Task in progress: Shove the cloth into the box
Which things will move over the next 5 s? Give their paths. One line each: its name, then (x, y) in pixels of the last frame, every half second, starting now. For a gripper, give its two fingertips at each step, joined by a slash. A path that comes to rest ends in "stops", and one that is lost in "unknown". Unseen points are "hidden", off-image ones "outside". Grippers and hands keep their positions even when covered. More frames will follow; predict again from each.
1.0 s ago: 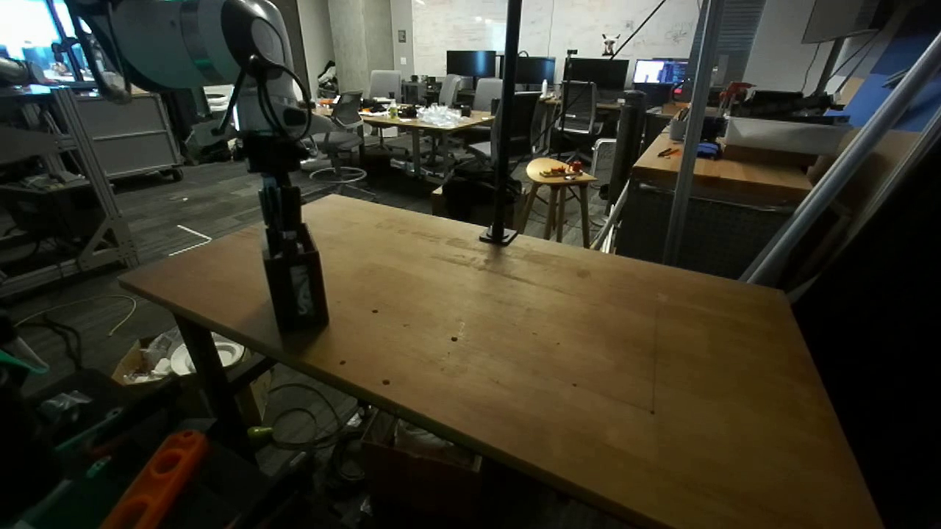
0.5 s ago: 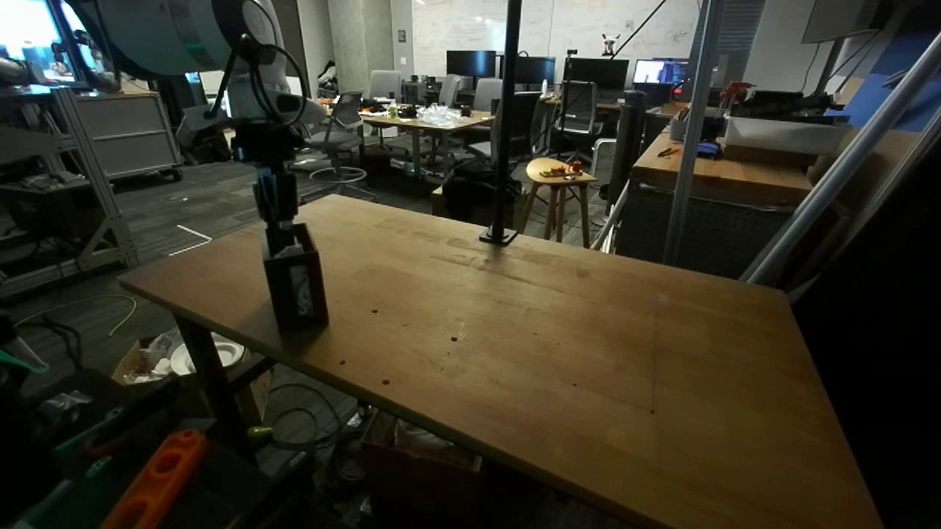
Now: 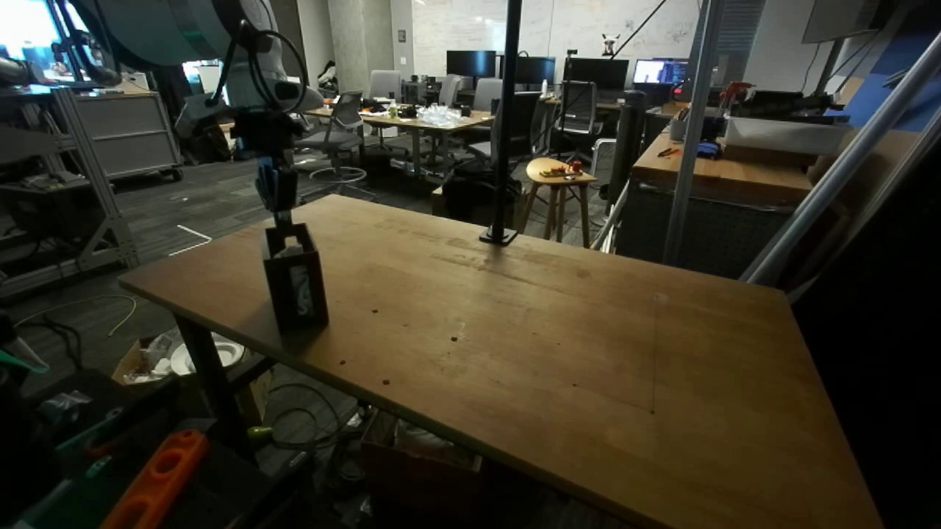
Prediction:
black box: (296, 278) (296, 278) (296, 278) (296, 278) (296, 278) (296, 278) (294, 278) (291, 278) (288, 278) (280, 278) (274, 278)
gripper: (288, 235)/(287, 235) (296, 232)/(295, 232) (309, 237)/(309, 237) (309, 237)/(309, 236) (300, 241)/(300, 241) (292, 251)/(292, 251) (289, 268)/(288, 268) (286, 283)/(286, 283) (284, 285)/(284, 284) (277, 287)/(277, 287) (272, 287)/(272, 287)

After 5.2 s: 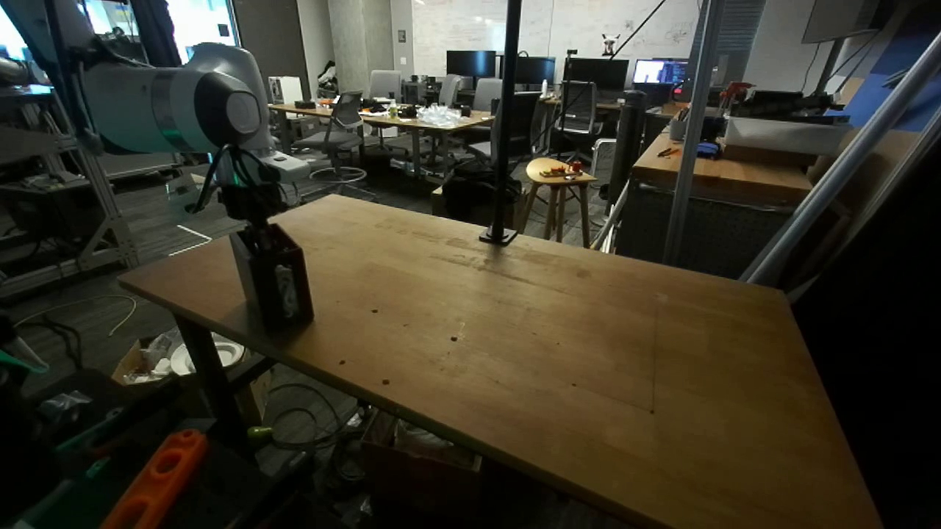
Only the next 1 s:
gripper: (269, 286)/(269, 286) (272, 252)/(272, 252) (283, 217)/(283, 217)

